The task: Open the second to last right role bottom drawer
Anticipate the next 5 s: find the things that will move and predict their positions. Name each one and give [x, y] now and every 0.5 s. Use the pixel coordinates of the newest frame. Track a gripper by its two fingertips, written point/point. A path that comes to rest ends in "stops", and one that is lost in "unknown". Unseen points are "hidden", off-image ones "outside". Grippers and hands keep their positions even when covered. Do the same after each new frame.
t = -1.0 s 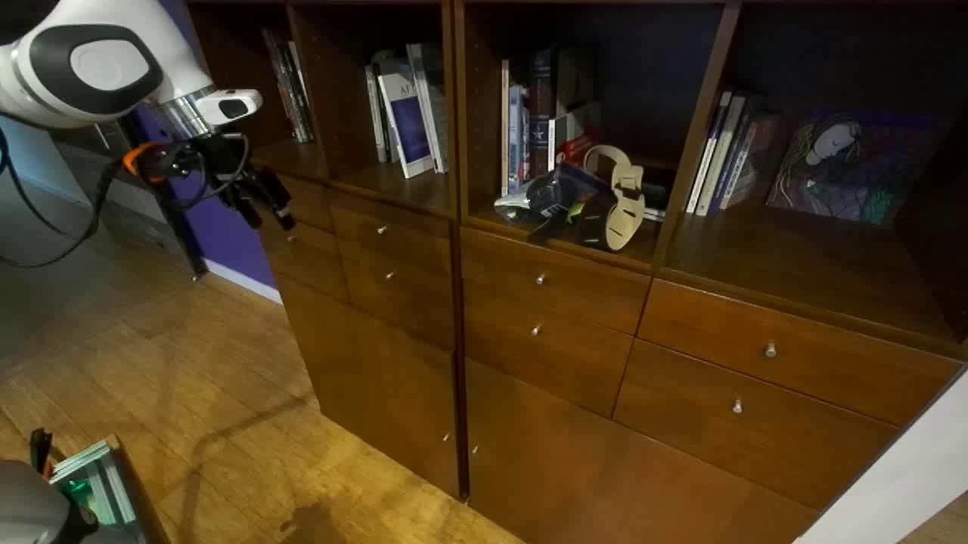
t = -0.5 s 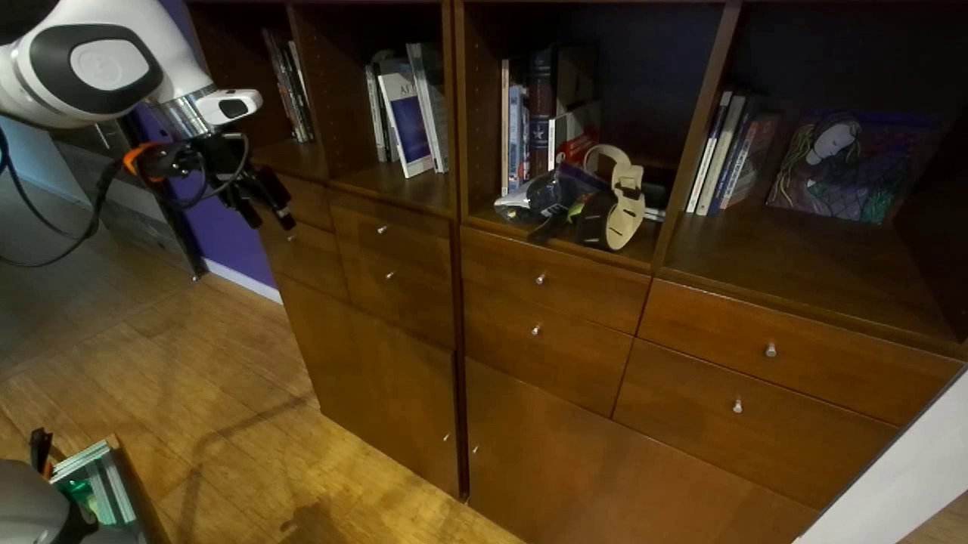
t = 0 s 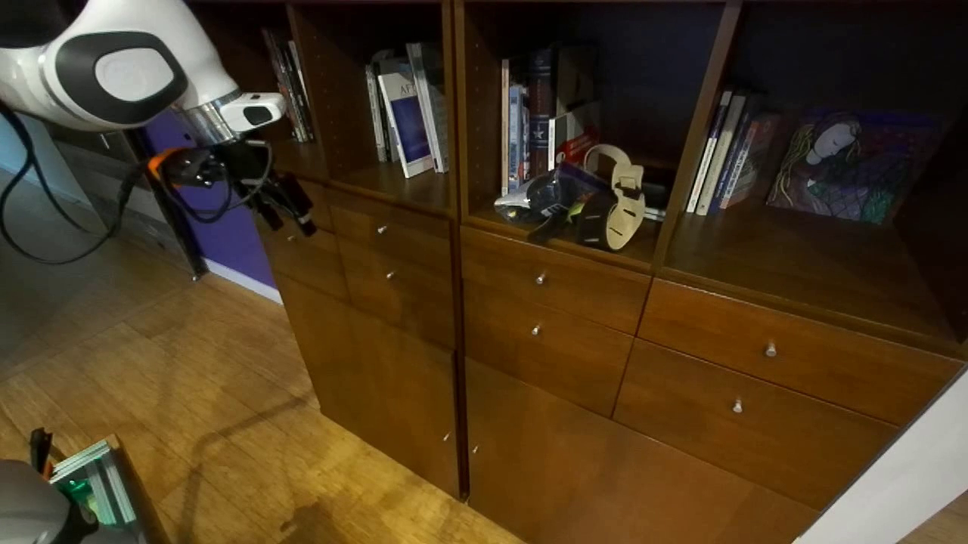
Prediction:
gripper: [312, 233]/[282, 228] [385, 274]/[348, 266] [452, 320]/[409, 313] [455, 323]/[413, 316] [465, 326]/[423, 317] [503, 333]/[461, 322] [531, 345]/[488, 333] [544, 340]/[502, 328] [548, 343]/[514, 332] [542, 342]/[530, 338] [537, 340]/[531, 338]

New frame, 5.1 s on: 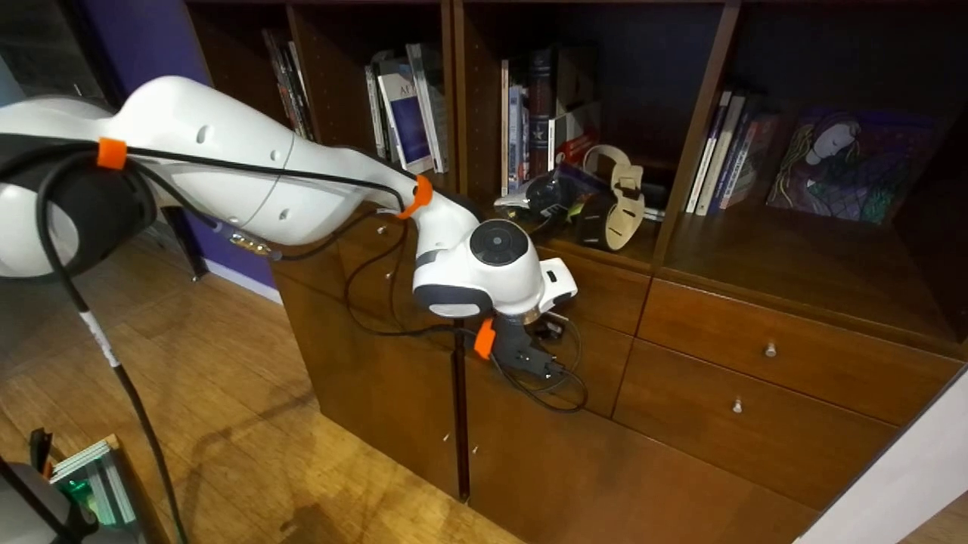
wooden drawer with metal knob: [540, 348] [536, 357] [522, 379] [510, 394] stops
gripper: [537, 340]/[531, 338] [525, 359]/[519, 357] [497, 402]/[490, 399] [481, 429]/[474, 425] [482, 435]/[471, 430] [503, 487]/[463, 463] [509, 385]/[457, 365] [505, 371]/[454, 355] [505, 379]/[455, 363] [503, 400]/[450, 387] [494, 406]/[443, 386]

